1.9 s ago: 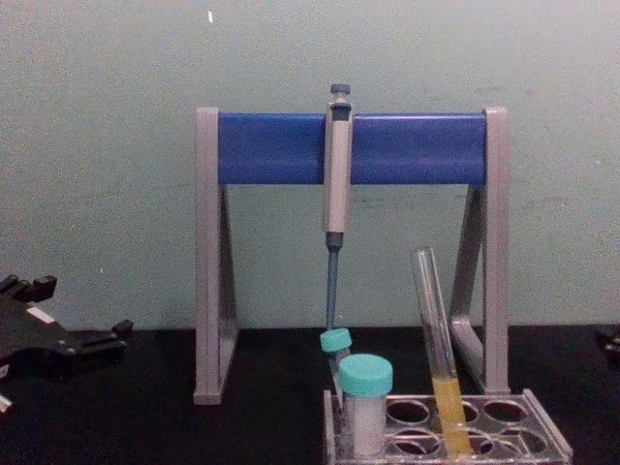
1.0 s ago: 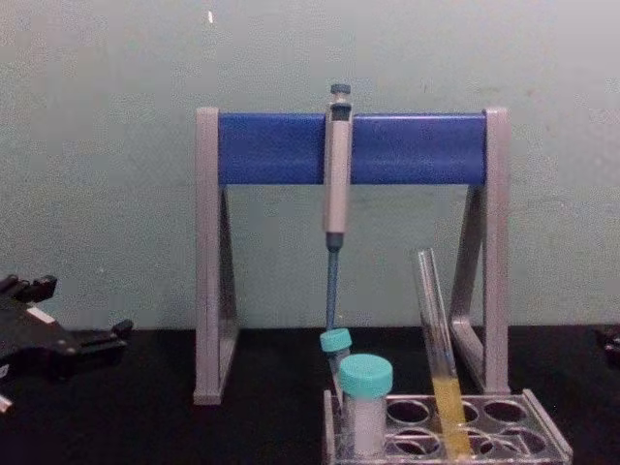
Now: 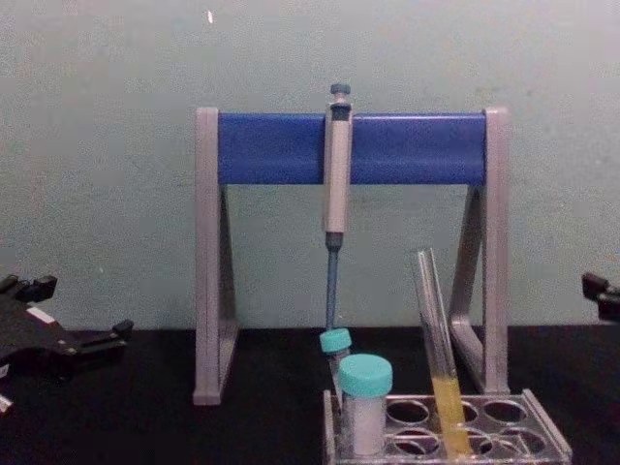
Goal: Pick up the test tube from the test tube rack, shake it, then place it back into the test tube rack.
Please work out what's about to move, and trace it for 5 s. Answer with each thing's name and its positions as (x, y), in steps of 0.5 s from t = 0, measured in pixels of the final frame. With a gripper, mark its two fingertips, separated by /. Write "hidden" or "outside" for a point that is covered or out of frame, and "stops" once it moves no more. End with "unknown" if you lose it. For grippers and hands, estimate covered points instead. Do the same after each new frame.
robot's right gripper: (589, 282)/outside (538, 245)/(604, 201) (464, 267)/(521, 223) (420, 300)/(470, 256) (403, 308)/(452, 271) (403, 310)/(453, 278) (405, 310)/(456, 278) (409, 306)/(449, 281) (424, 297)/(439, 287) (426, 296)/(439, 289) (424, 292)/(436, 284)

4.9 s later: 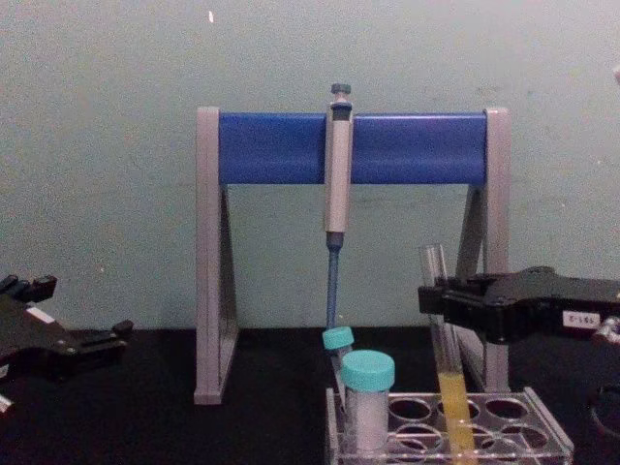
glass test tube with yellow liquid: (449, 359) (451, 333) (455, 296) (467, 258) (492, 220) (492, 196) (488, 195) (529, 208) (497, 199) (486, 210) (524, 229)
robot's right gripper: (425, 296)/(438, 288) (431, 265)/(443, 257) (440, 222)/(453, 215) (446, 190)/(459, 184) (491, 149)/(506, 142) (482, 129)/(497, 122) (475, 124)/(487, 119) (529, 140)/(540, 135) (494, 129)/(507, 123) (474, 126)/(485, 121) (520, 166)/(533, 158)

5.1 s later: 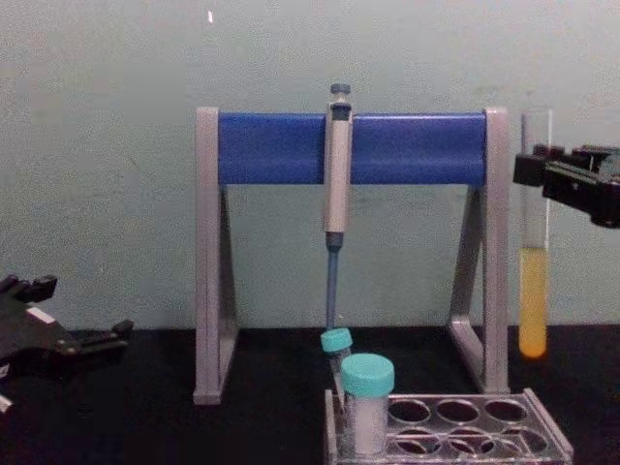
glass test tube with yellow liquid: (534, 232) (494, 196) (481, 184) (475, 178) (469, 172) (503, 193) (525, 182) (516, 189) (495, 230) (476, 266) (470, 283)
robot's right gripper: (519, 163)/(533, 155) (490, 116)/(502, 114) (507, 152)/(516, 148) (515, 125)/(528, 119) (473, 93)/(485, 91) (513, 117)/(523, 114) (526, 101)/(538, 98) (517, 107)/(528, 103) (484, 153)/(495, 148) (472, 193)/(483, 187) (465, 209)/(475, 203)

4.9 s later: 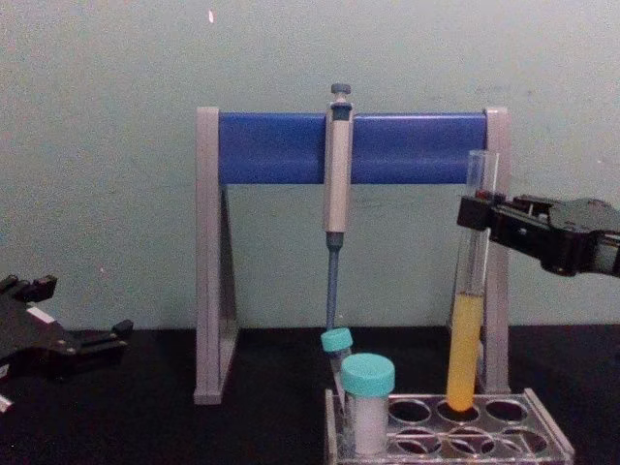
glass test tube with yellow liquid: (471, 281) (468, 294) (467, 310) (467, 326) (464, 339) (461, 351) (459, 356) (458, 359) (457, 362) (447, 362) (447, 362)
robot's right gripper: (465, 206)/(476, 201) (461, 220)/(471, 213) (457, 236)/(467, 229) (457, 257)/(467, 249) (456, 269)/(466, 261) (451, 284)/(461, 276) (448, 299)/(458, 291) (449, 301)/(459, 293) (447, 301)/(459, 290) (435, 309)/(466, 282) (432, 314)/(473, 279)

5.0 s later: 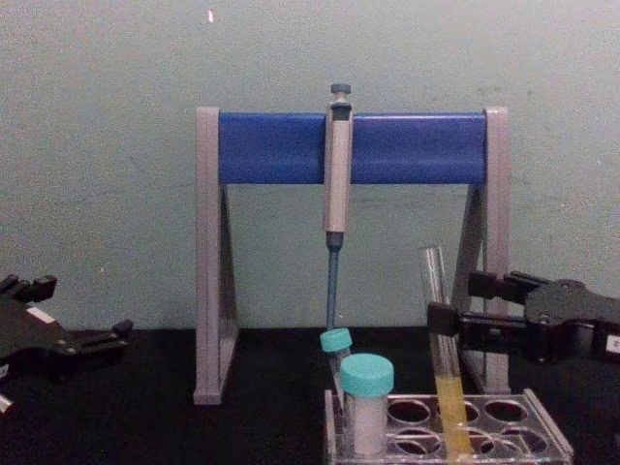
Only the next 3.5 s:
robot's right gripper: (432, 314)/(473, 279) (480, 239)/(536, 207) (545, 276)/(618, 245) (535, 339)/(605, 308) (535, 335)/(605, 304) stops

